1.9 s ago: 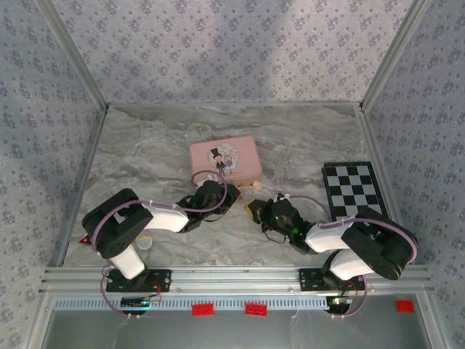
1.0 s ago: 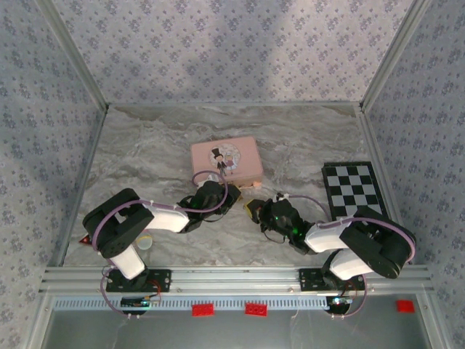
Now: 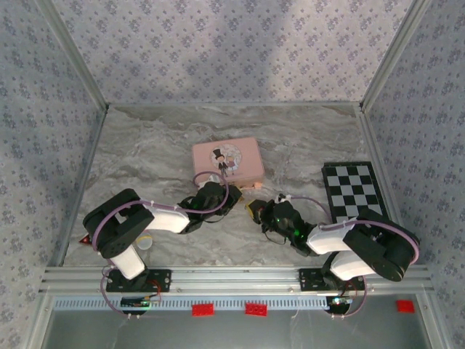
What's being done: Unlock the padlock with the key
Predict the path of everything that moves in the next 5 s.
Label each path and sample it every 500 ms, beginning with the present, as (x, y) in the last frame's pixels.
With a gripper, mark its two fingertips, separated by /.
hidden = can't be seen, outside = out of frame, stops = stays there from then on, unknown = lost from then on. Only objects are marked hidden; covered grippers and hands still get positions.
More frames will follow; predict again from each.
small metal key: (245, 204) (245, 205) (244, 205) (243, 204) (242, 204) (243, 203) (244, 202) (244, 201) (247, 200) (248, 205) (236, 209)
robot's right gripper: (248, 204)/(248, 204) (249, 204)/(249, 204) (247, 204)/(247, 205) (246, 205)/(246, 205) (243, 204)/(243, 204) (250, 202)/(250, 203) (247, 202)/(247, 202) (247, 201)/(247, 201) (247, 199)/(247, 199) (263, 187)/(266, 196) (250, 201)/(264, 197)

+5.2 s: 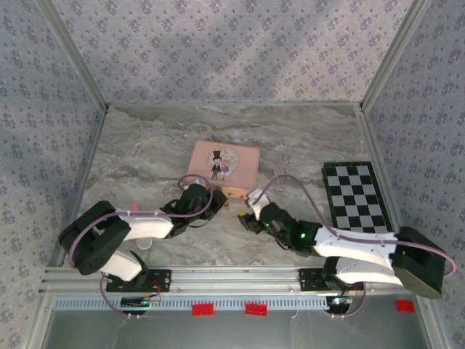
robot's left gripper: (225, 199)/(226, 197) (219, 201)/(221, 200) (218, 203)/(220, 201) (218, 203)/(220, 201) (219, 203)/(220, 201) (220, 201)/(221, 199) (221, 199)/(223, 197) (223, 201)/(225, 199) (221, 204)/(229, 195) (189, 186)/(204, 175) (178, 176)/(197, 170)
robot's right gripper: (241, 211)/(254, 201) (226, 219)/(233, 207) (222, 218)/(226, 211) (221, 214)/(223, 211) (222, 213)/(223, 211) (223, 211)/(224, 210) (225, 208)/(226, 207) (227, 210)/(227, 210) (234, 210)/(234, 210) (236, 209)/(236, 209) (238, 208)/(238, 208)

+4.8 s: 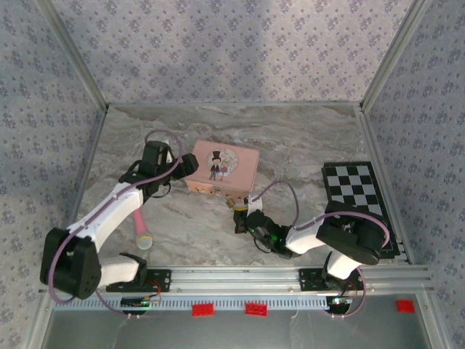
pink tin box: (222, 170) (222, 170) (229, 171) (238, 174) (238, 174) (238, 173) (238, 173) (240, 172) (242, 171) stops
brass padlock: (227, 199) (226, 199) (233, 202) (242, 207) (242, 207) (242, 207) (244, 206) (247, 203) (251, 201) (253, 198) (254, 196)
small metal key: (235, 207) (232, 207) (238, 212) (245, 218) (245, 219) (244, 219) (244, 218) (245, 215) (246, 211) (247, 208) (248, 205)
robot's left gripper: (174, 170)/(194, 162) (186, 175)/(203, 171) (199, 183)/(215, 181) (204, 188)/(221, 185) (204, 192)/(221, 187) (204, 193)/(221, 187) (210, 197)/(226, 189) (218, 201)/(235, 194) (218, 201)/(235, 194) (205, 187)/(224, 178) (206, 189)/(224, 181)
robot's right gripper: (236, 209)/(236, 209) (240, 206)/(241, 206) (240, 205)/(244, 204) (242, 198)/(247, 196) (240, 201)/(244, 200) (240, 201)/(241, 201) (248, 200)/(248, 200) (256, 196)/(256, 196) (257, 193)/(258, 193) stops

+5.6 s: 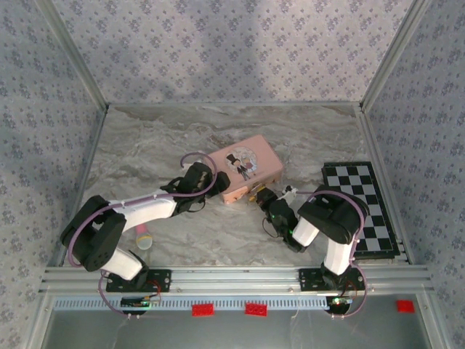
brass padlock: (255, 194) (264, 189) (275, 185) (280, 198) (262, 223) (254, 230) (249, 233) stops
small metal key: (249, 201) (256, 196) (267, 194) (278, 208) (264, 236) (261, 243) (255, 244) stops
robot's left gripper: (207, 189)/(225, 180) (208, 189)/(225, 180) (202, 191)/(221, 183) (168, 191)/(189, 184) (143, 201)/(165, 191) (143, 202)/(165, 192) (143, 203)/(165, 193) (143, 204)/(165, 193) (143, 202)/(166, 191) (120, 189)/(146, 176) (121, 179)/(149, 174)
robot's right gripper: (262, 188)/(262, 188) (270, 185)/(270, 185) (281, 181)/(281, 181) (282, 191)/(283, 191) (264, 215)/(264, 215) (256, 224)/(256, 224) (244, 226)/(245, 226) (242, 226)/(244, 226) (243, 223)/(251, 220) (274, 188)/(293, 183) (316, 175)/(341, 178)

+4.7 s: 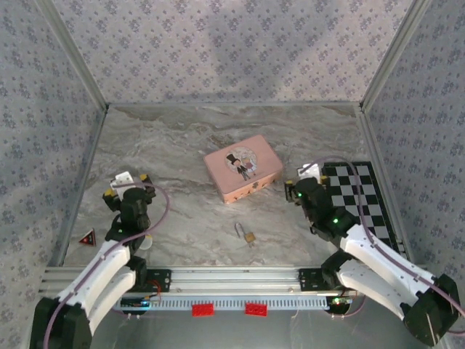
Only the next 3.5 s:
robot's left gripper: (114, 189)/(140, 178) (127, 178)/(153, 176) (131, 169)/(157, 168) stops
robot's right gripper: (292, 181)/(317, 178) (322, 178)/(346, 182) (321, 173)/(345, 176) (314, 170)/(338, 169) (308, 167)/(332, 165) (308, 166)/(333, 166) (312, 165)/(336, 167) (312, 165)/(337, 167)

